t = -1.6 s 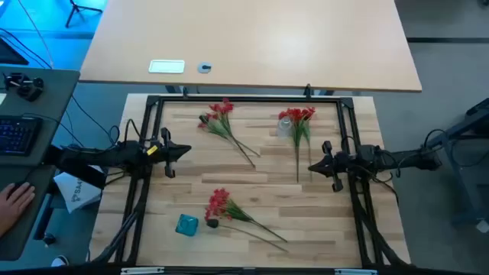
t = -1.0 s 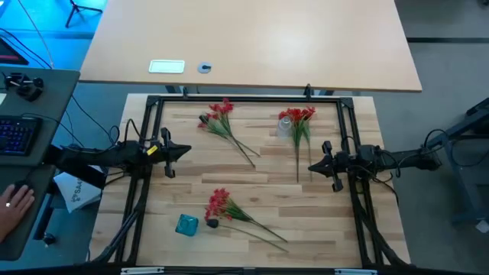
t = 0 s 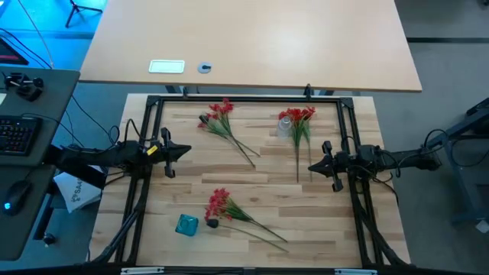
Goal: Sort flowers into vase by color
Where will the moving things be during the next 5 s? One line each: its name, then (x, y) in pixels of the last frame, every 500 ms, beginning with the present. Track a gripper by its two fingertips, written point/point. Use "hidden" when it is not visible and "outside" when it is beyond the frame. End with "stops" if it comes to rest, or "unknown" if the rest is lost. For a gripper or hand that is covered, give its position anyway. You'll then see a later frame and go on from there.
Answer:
robot's right gripper: (308, 169)/(308, 169) (308, 169)/(308, 169) (308, 169)/(308, 169) (308, 169)/(308, 169) (308, 169)/(308, 169) (308, 169)/(308, 169) (308, 169)/(308, 169) (308, 169)/(308, 169) (325, 134)/(325, 134) (331, 107)/(331, 107) (322, 133)/(326, 134)

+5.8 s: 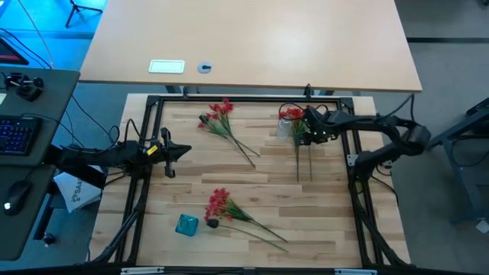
black tulip with green leaves: (307, 141) (317, 139) (327, 129) (322, 96) (314, 86) (306, 86) (297, 89) (293, 97) (291, 107) (293, 112) (299, 115)
robot's right gripper: (305, 143)/(312, 142) (314, 142)/(314, 141) (332, 136)/(332, 136) (315, 102)/(315, 102) (310, 92)/(310, 92) (296, 90)/(296, 90) (292, 96)/(292, 96) (290, 100)/(290, 100) (284, 106)/(288, 101) (287, 115)/(290, 109) (293, 109)/(297, 102)

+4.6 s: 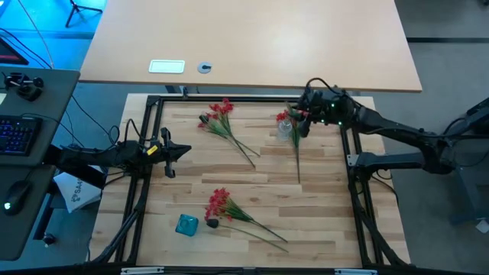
robot's right gripper: (288, 114)/(291, 108) (295, 107)/(298, 100) (298, 98)/(301, 90) (291, 165)/(289, 158) (287, 204)/(287, 198) (257, 192)/(258, 186) (239, 160)/(243, 155) (237, 154)/(241, 150) (236, 151)/(240, 147) (241, 144)/(246, 140) (238, 147)/(243, 144)

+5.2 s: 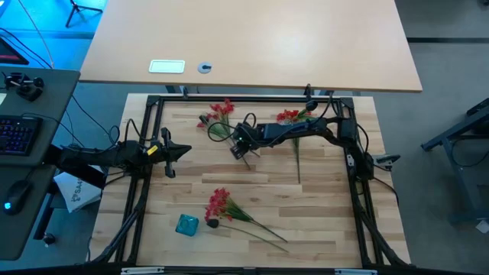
black tulip with green leaves: (225, 134) (225, 134) (227, 139) (230, 143) (231, 145) (228, 142) (226, 139) (233, 143) (237, 148) (237, 143) (231, 143)
red flower bunch: (225, 128) (224, 128) (224, 132) (224, 136) (224, 137) (223, 135) (223, 133) (216, 139) (207, 143) stops
robot's right gripper: (240, 145)/(244, 142) (239, 150)/(243, 145) (243, 150)/(243, 150) (254, 145)/(254, 145) (247, 134)/(247, 134) (250, 123)/(250, 123) (242, 132)/(242, 132) (256, 142)/(256, 142) (265, 141)/(265, 141) (275, 135)/(275, 135) (274, 150)/(274, 150)

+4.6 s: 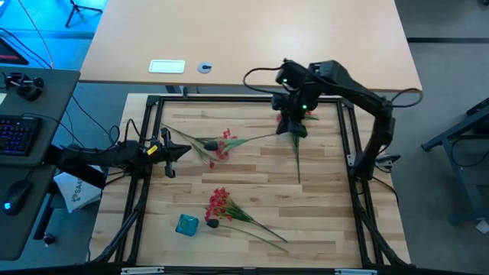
black tulip with green leaves: (238, 141) (229, 144) (231, 107) (231, 91) (230, 90) (232, 91) (234, 92) (235, 93) (234, 95) (234, 99) (237, 100)
robot's left gripper: (191, 147)/(191, 147) (191, 147)/(191, 147) (191, 147)/(191, 147) (191, 147)/(191, 147) (169, 123)/(169, 123) (222, 118)/(223, 119) (248, 114)/(248, 124) (251, 107)/(251, 117) (253, 110)/(253, 118) (252, 115)/(252, 115) (245, 114)/(245, 114)
robot's right gripper: (278, 135)/(278, 135) (269, 148)/(269, 148) (258, 124)/(258, 124) (250, 122)/(250, 122) (250, 121)/(250, 121) (250, 120)/(250, 120) (257, 121)/(257, 121) (256, 122)/(256, 122) (255, 123)/(255, 123) (256, 119)/(256, 118) (301, 99)/(298, 90)

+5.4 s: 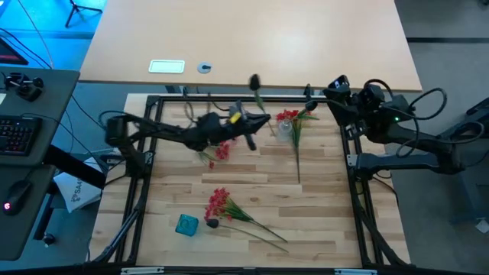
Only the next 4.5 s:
black tulip with green leaves: (261, 102) (275, 89) (275, 88) (277, 90) (280, 95) (279, 101) (278, 108) (277, 111) stops
robot's left gripper: (272, 114)/(272, 114) (282, 99)/(282, 99) (282, 99)/(282, 99) (284, 100)/(284, 100) (284, 105)/(284, 105) (283, 109)/(285, 112) (284, 111)/(287, 118) (274, 98)/(280, 108) (258, 106)/(263, 117) (231, 136)/(236, 147)
robot's right gripper: (327, 100)/(323, 90) (324, 101)/(320, 91) (324, 101)/(320, 91) (322, 101)/(318, 92) (320, 102)/(317, 93) (319, 103)/(315, 93) (318, 103)/(315, 94) (318, 100)/(315, 91) (317, 100)/(315, 91) (316, 105)/(312, 96)

